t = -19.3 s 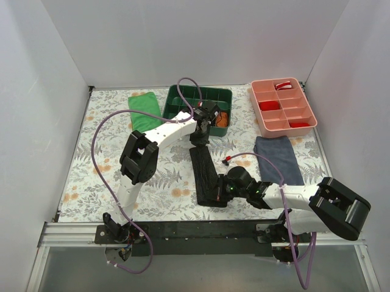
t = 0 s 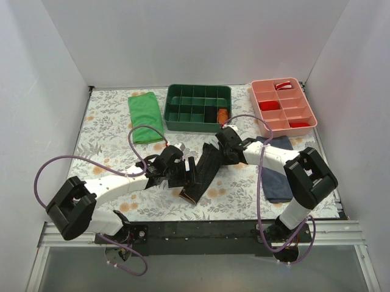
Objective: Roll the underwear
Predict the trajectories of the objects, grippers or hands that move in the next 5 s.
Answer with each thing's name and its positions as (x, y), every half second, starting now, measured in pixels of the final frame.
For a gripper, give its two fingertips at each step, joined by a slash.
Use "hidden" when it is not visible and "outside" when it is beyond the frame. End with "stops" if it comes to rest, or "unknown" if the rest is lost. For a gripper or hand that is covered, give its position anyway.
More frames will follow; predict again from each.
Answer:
robot's left gripper: (187, 185)/(201, 182) (188, 193)/(202, 190) (187, 187)/(193, 186) (186, 187)/(192, 186) (189, 189)/(195, 190) (187, 191)/(195, 191) (188, 191)/(195, 192) (190, 193)/(192, 194) stops
robot's right gripper: (222, 162)/(228, 162) (214, 159)/(219, 158) (217, 152)/(224, 151) (214, 165)/(221, 164) (208, 173)/(214, 172) (205, 177)/(211, 176) (204, 178)/(211, 177) (204, 178)/(211, 177) (205, 182)/(208, 181) (201, 183)/(201, 183) (199, 185)/(199, 185)

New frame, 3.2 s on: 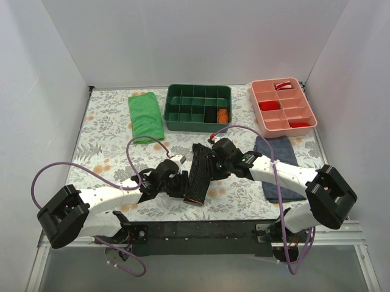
robot's right gripper: (204, 178)/(211, 177) (203, 180)/(210, 179) (202, 181)/(202, 181) (199, 187)/(199, 187) (196, 183)/(197, 183) (199, 197)/(204, 193) (203, 200)/(207, 194) (208, 197)/(213, 192) (201, 199)/(207, 190) (196, 209)/(200, 198) (196, 206)/(200, 194)

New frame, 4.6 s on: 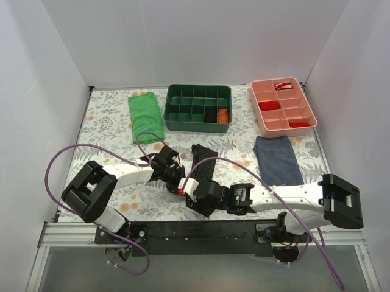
black pinstriped underwear: (200, 173) (200, 173) (200, 173) (200, 173) (200, 173) (198, 175) (194, 178) (191, 180) stops
robot's left gripper: (190, 195)/(190, 195) (190, 196)/(190, 196) (191, 197)/(191, 197) (191, 197)/(191, 197) (191, 197)/(191, 197) (190, 196)/(190, 196) (180, 193)/(188, 190) (166, 185)/(178, 180) (153, 181)/(166, 173) stops
robot's right gripper: (196, 209)/(200, 198) (196, 206)/(199, 194) (196, 208)/(198, 197) (197, 210)/(199, 199) (195, 206)/(197, 198) (196, 201)/(196, 200) (187, 206)/(187, 206) (184, 210)/(184, 210) (185, 208)/(185, 208) (187, 204)/(187, 204) (186, 201)/(186, 201)

